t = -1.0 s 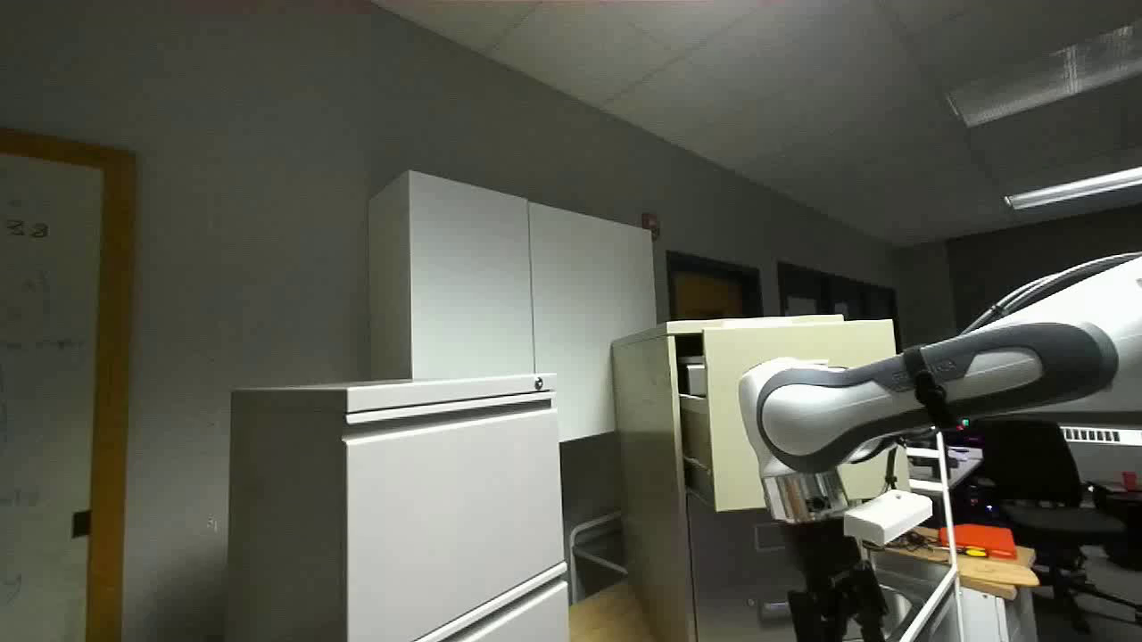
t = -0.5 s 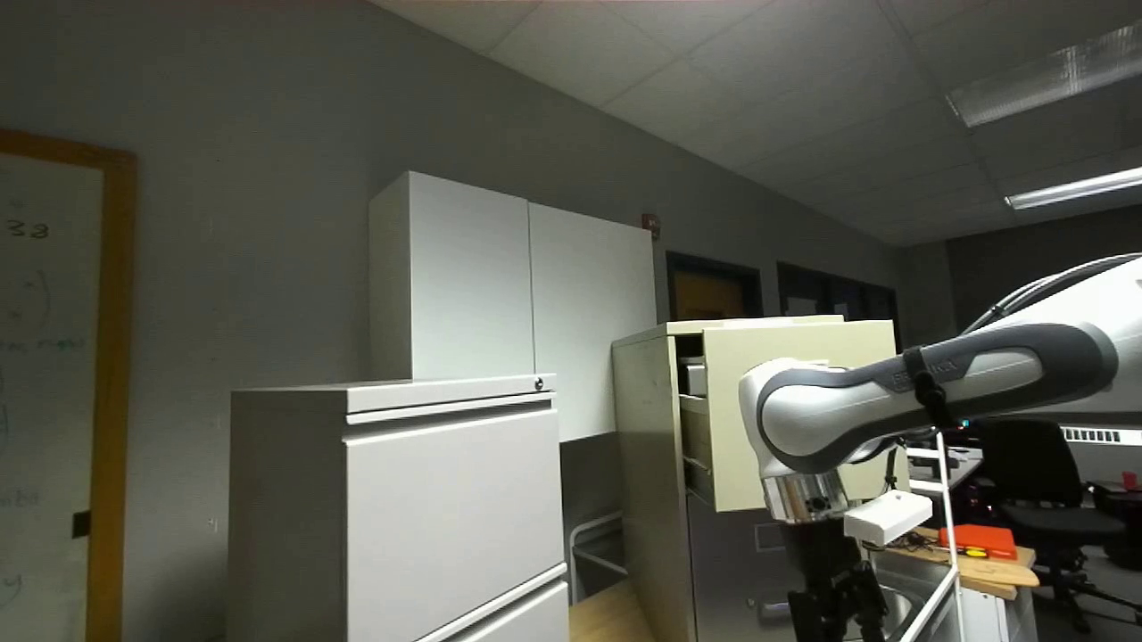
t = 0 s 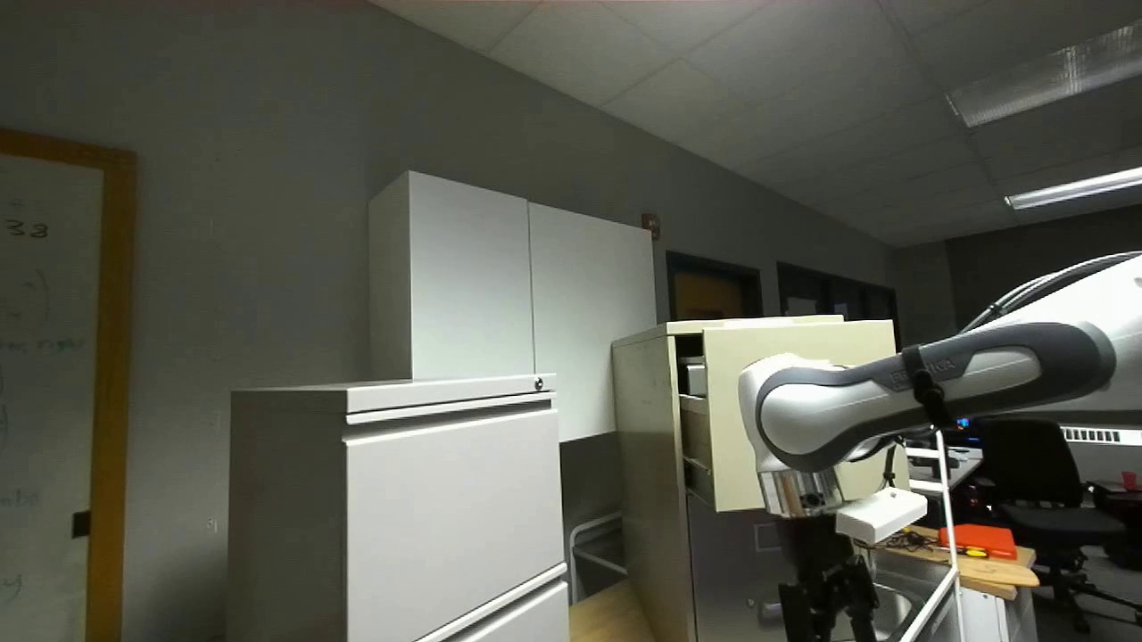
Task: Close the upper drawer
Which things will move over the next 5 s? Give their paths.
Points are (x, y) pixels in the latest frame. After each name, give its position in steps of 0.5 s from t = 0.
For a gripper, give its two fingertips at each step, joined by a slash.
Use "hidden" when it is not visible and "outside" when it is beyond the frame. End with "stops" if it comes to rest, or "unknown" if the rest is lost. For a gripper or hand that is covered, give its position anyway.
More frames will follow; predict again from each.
beige filing cabinet drawer: (792, 416) (792, 416) (792, 416) (792, 416) (792, 416) (792, 416) (788, 414) (781, 412) (774, 410) (769, 409) (764, 407)
gripper: outside (806, 579)/(766, 599) (766, 501)/(751, 506) (776, 442)/(776, 442) (768, 409)/(767, 409) (751, 412)/(751, 412) (748, 411)/(748, 411) (735, 413)/(734, 413) (724, 416)/(723, 416) (718, 417)/(717, 417) (712, 423)/(712, 423)

